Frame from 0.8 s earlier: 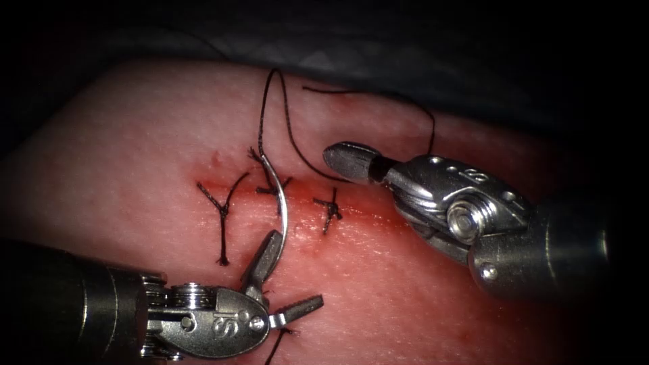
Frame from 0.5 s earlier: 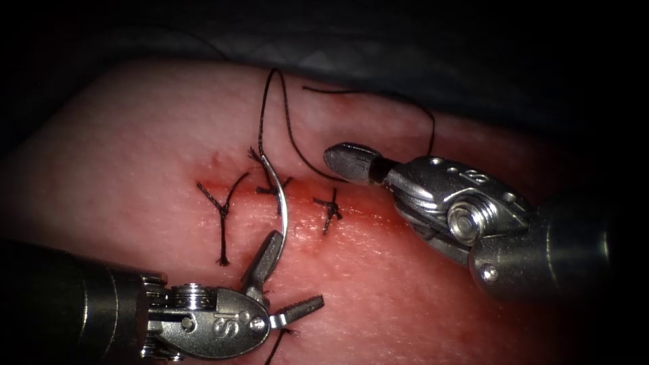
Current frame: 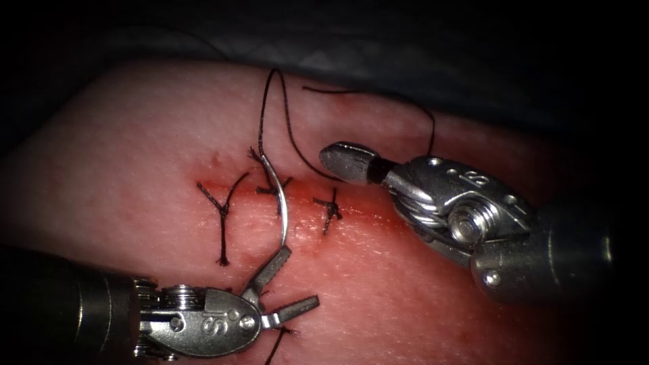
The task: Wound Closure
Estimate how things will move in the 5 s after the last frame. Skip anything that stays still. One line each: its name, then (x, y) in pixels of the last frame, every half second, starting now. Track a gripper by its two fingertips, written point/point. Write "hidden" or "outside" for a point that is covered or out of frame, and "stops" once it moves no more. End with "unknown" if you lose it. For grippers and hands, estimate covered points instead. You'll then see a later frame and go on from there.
curved suture needle: (280, 229) (280, 232) (283, 238) (284, 238) (285, 212) (301, 194) (316, 177) (327, 177) (338, 177) (348, 177) (355, 173)
black suture thread: (335, 127) (335, 127) (334, 129) (334, 129) (340, 121) (346, 109) (353, 96) (359, 95) (365, 94) (371, 93) (375, 87)
left gripper: (287, 249)/(317, 301) (242, 242)/(291, 325) (247, 246)/(289, 320) (252, 251)/(283, 307) (261, 253)/(270, 270) (272, 234)/(282, 254) (283, 216)/(293, 238) (291, 216)/(300, 239) (298, 217)/(308, 240) (306, 216)/(315, 241) (297, 201)/(322, 261)
right gripper: (319, 156)/(329, 148) (304, 172)/(348, 137) (304, 176)/(348, 139) (305, 178)/(349, 141) (309, 178)/(354, 140) (314, 175)/(362, 142) (319, 172)/(371, 144) (317, 164)/(368, 138) (314, 155)/(365, 132) (316, 146)/(360, 129) (336, 130)/(353, 121)

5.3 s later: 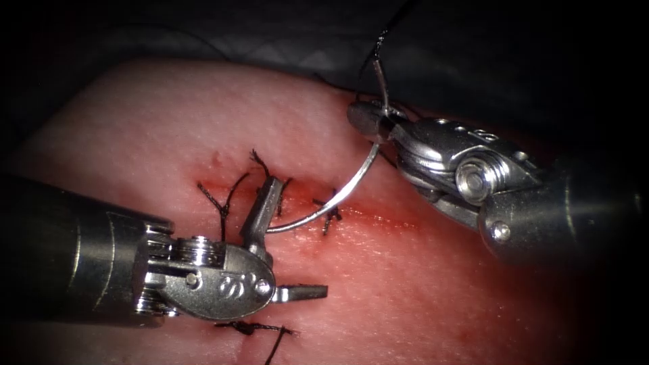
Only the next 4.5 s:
curved suture needle: (361, 166) (412, 182) (437, 184) (462, 186) (469, 181) (449, 165) (425, 160) (390, 168) (375, 164) (372, 164)
black suture thread: (380, 79) (390, 79) (409, 79) (427, 79) (431, 83) (412, 93) (391, 108) (366, 128) (352, 129) (350, 131)
left gripper: (276, 179)/(327, 292) (261, 191)/(304, 318) (300, 186)/(330, 275) (340, 181)/(355, 231) (364, 190)/(369, 212) (365, 217)/(367, 231) (359, 239)/(360, 251) (353, 247)/(355, 259) (351, 248)/(354, 265) (351, 249)/(354, 266)
right gripper: (348, 113)/(358, 105) (389, 118)/(402, 105) (414, 122)/(423, 107) (439, 127)/(444, 108) (446, 126)/(449, 104) (425, 116)/(430, 94) (397, 115)/(401, 96) (358, 131)/(362, 112) (342, 131)/(344, 112) (339, 137)/(342, 119)

